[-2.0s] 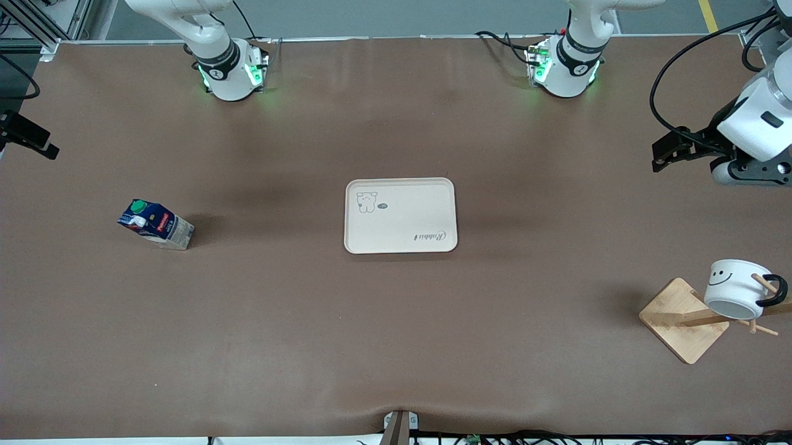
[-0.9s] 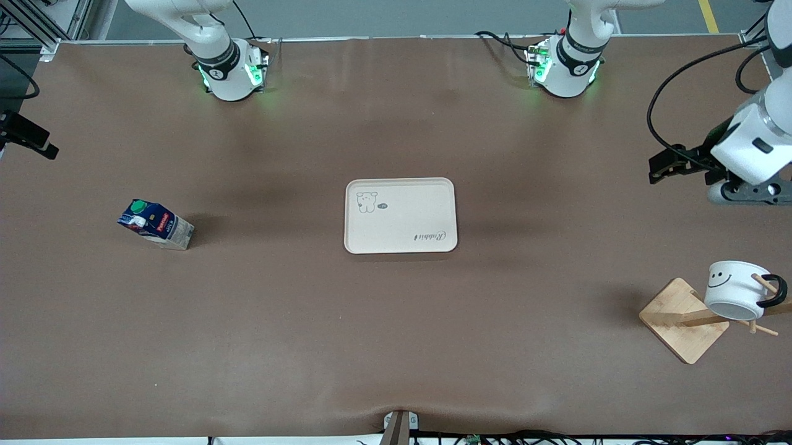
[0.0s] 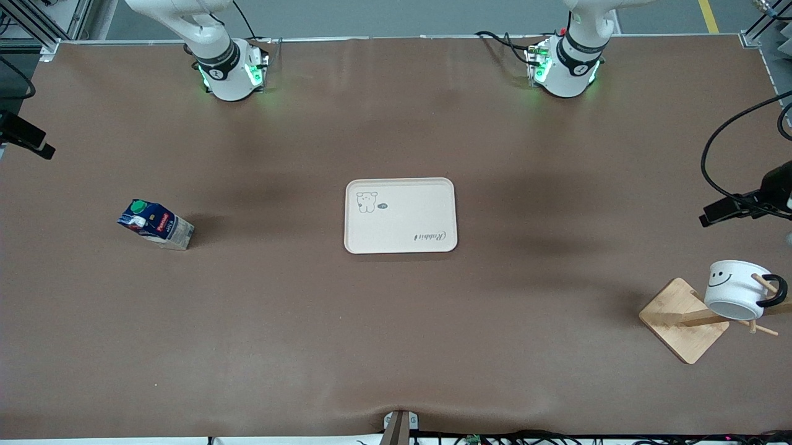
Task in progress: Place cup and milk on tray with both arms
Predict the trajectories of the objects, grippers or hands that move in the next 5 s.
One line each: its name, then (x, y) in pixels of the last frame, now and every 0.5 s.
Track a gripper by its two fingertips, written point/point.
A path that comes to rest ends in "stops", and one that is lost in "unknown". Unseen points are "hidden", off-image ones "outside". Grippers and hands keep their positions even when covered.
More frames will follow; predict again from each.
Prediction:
robot's left gripper: (703, 222)/(749, 214) (713, 224)/(751, 213) (714, 236)/(748, 227) (713, 253)/(743, 248) (719, 264)/(752, 263) (718, 270)/(741, 271) (722, 273)/(738, 273) (727, 274)/(735, 275) (726, 271)/(730, 271) (721, 263)/(725, 263) (717, 257)/(720, 258)
robot's right gripper: (0, 147)/(50, 154) outside/(50, 154) outside/(50, 154) outside/(50, 154) outside/(48, 155) outside/(48, 155) outside/(48, 155) outside/(48, 156) outside/(50, 168) (14, 185)/(63, 192) (12, 184)/(61, 192)

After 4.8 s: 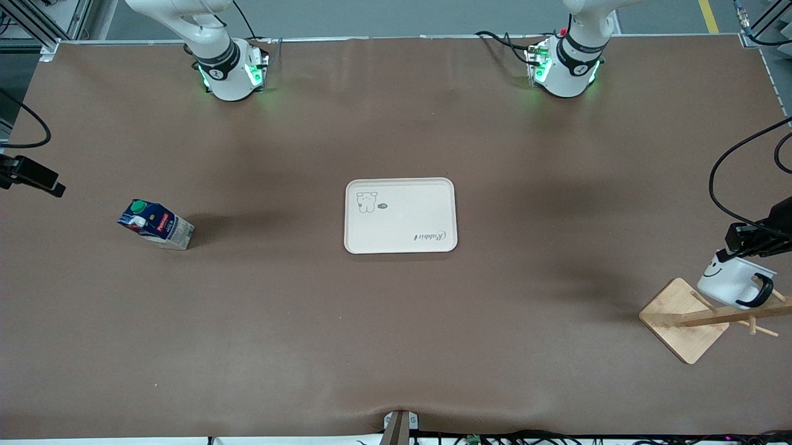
white smiley mug: (734, 282) (715, 274) (661, 268) (607, 262) (534, 247) (483, 223) (454, 209) (441, 202) (435, 199) stops
blue milk carton: (157, 225) (157, 225) (157, 225) (157, 225) (157, 225) (157, 225) (157, 225) (158, 226) (150, 215) (172, 202) (235, 197)
robot's left gripper: (720, 258)/(724, 259) (702, 251)/(706, 252) (678, 248)/(682, 249) (615, 243)/(619, 243) (518, 230)/(521, 229) (465, 220)/(468, 218) (437, 208)/(439, 206) (423, 200)/(425, 199) (422, 201)/(424, 199) (413, 207)/(428, 194) (409, 225)/(435, 203)
robot's right gripper: (11, 184)/(60, 192) (37, 195)/(83, 202) (44, 204)/(85, 213) (53, 207)/(92, 218) (89, 209)/(123, 219) (100, 205)/(132, 215) (112, 210)/(142, 220) (127, 213)/(151, 221) (118, 204)/(136, 211) (123, 190)/(140, 196) (225, 169)/(244, 176)

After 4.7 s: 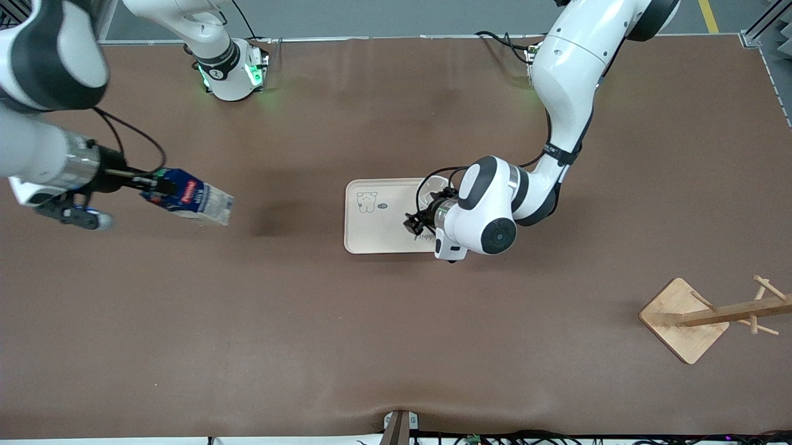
blue milk carton: (191, 198) (264, 196) (337, 195) (370, 193) stops
robot's left gripper: (409, 213)/(430, 195) (432, 233)/(458, 209) (496, 252)/(525, 227) (567, 265)/(602, 244) (600, 251)/(639, 229) (627, 249)/(668, 229) (653, 227)/(702, 215) (652, 198)/(704, 192) (662, 188)/(715, 182) (654, 161)/(706, 156) (652, 162)/(704, 156)
robot's right gripper: (154, 184)/(172, 189) (265, 166)/(284, 173) (342, 177)/(360, 184) (355, 176)/(372, 182) (353, 178)/(379, 186) (328, 175)/(366, 187) (211, 175)/(251, 195) (87, 191)/(132, 202) (38, 186)/(84, 190) stops

